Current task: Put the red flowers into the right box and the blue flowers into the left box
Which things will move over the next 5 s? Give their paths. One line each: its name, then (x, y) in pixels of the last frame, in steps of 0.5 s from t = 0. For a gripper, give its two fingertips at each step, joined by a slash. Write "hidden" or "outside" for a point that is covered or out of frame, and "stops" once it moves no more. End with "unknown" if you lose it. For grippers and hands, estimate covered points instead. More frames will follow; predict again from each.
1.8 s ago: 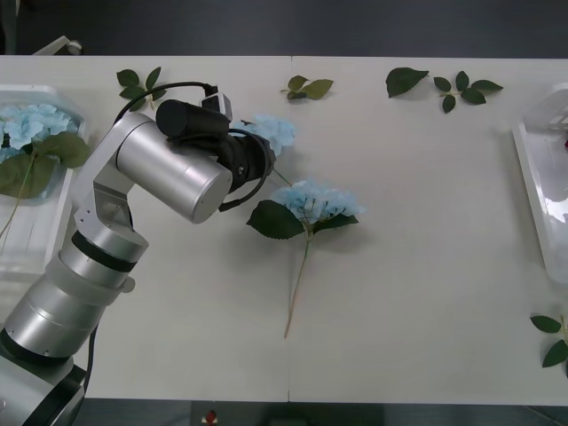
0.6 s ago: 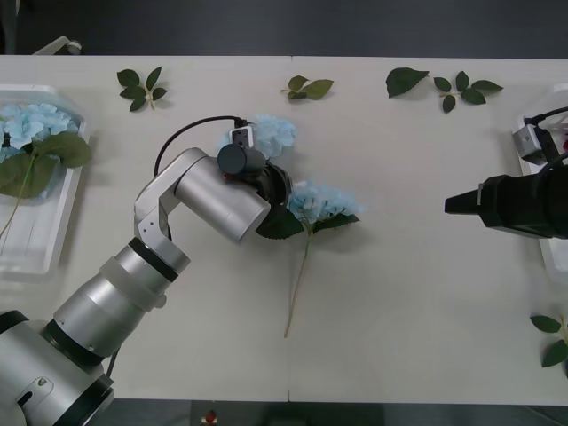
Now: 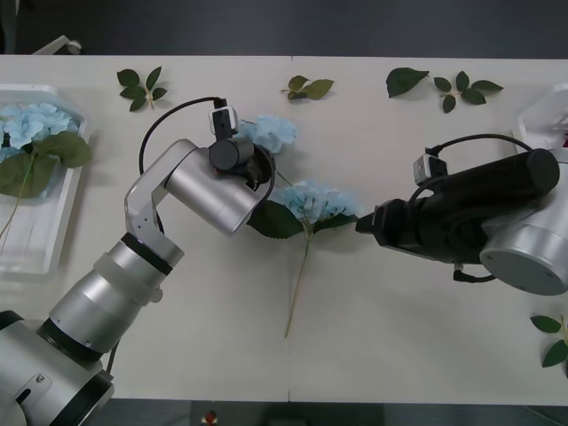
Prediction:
large blue hydrangea flower: (306, 229) (307, 229) (308, 228) (313, 223) (324, 209) (336, 196) (357, 177) (392, 148) (376, 135) (347, 126) (324, 135)
robot's left gripper: (271, 158)/(227, 168) (271, 158)/(230, 168) (265, 166)/(251, 169) (262, 171)/(262, 171) (244, 154)/(244, 155) (253, 147)/(214, 158) (282, 149)/(239, 163) (260, 190)/(215, 191) (260, 244)/(228, 220) (300, 289)/(278, 251) (325, 307)/(307, 255)
robot's right gripper: (358, 226)/(406, 241) (304, 232)/(352, 247) (292, 238)/(338, 249) (291, 243)/(335, 254) (306, 244)/(319, 247) (312, 239)/(312, 239) (361, 198)/(362, 198) (398, 175)/(398, 175) (372, 167)/(373, 167) (332, 160)/(332, 160) (310, 177)/(310, 177)

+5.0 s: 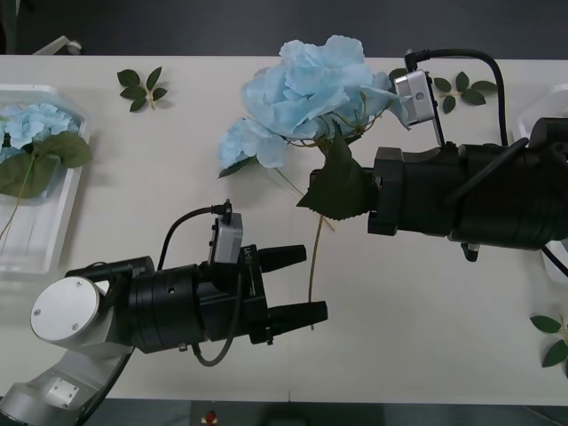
large blue hydrangea flower: (324, 135) (324, 135) (324, 131) (253, 110) (181, 89) (80, 74) (20, 84) (4, 121) (6, 140) (9, 164) (9, 164)
robot's left gripper: (325, 307)/(307, 255) (343, 295)/(328, 258) (337, 261)/(337, 260) (302, 250)/(302, 250) (183, 201)/(183, 201) (55, 168)/(55, 168) outside outside outside (17, 215)/outside (158, 198)/(139, 186)
robot's right gripper: (310, 177)/(310, 177) (309, 177)/(309, 177) (309, 177)/(309, 177) (305, 180)/(312, 173) (300, 184)/(318, 168) (380, 167)/(384, 151) (456, 185)/(447, 148) (505, 196)/(478, 153) (512, 199)/(482, 156) stops

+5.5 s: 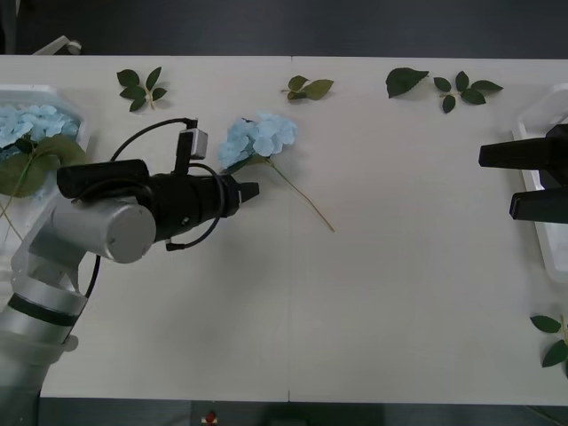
small blue hydrangea flower: (266, 155) (266, 155) (266, 155) (266, 155) (259, 155) (248, 160) (231, 170) (138, 146) (35, 109) (17, 142) (4, 171)
robot's left gripper: (255, 188)/(216, 188) (273, 184)/(229, 193) (280, 161)/(237, 175) (293, 161)/(252, 173) (271, 153)/(239, 163) (253, 160)/(252, 160) (240, 177)/(239, 177) (159, 155)/(158, 155) outside outside outside

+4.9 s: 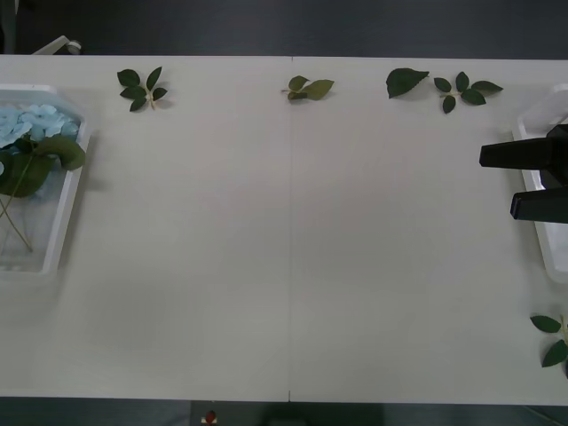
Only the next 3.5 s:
small blue hydrangea flower: (2, 169) (14, 180) (30, 200) (37, 210) stops
robot's left gripper: outside outside outside (133, 176)/(106, 162) (186, 231)/(175, 197) (184, 214)/(179, 174) (213, 209)/(214, 177) (225, 224)/(227, 185)

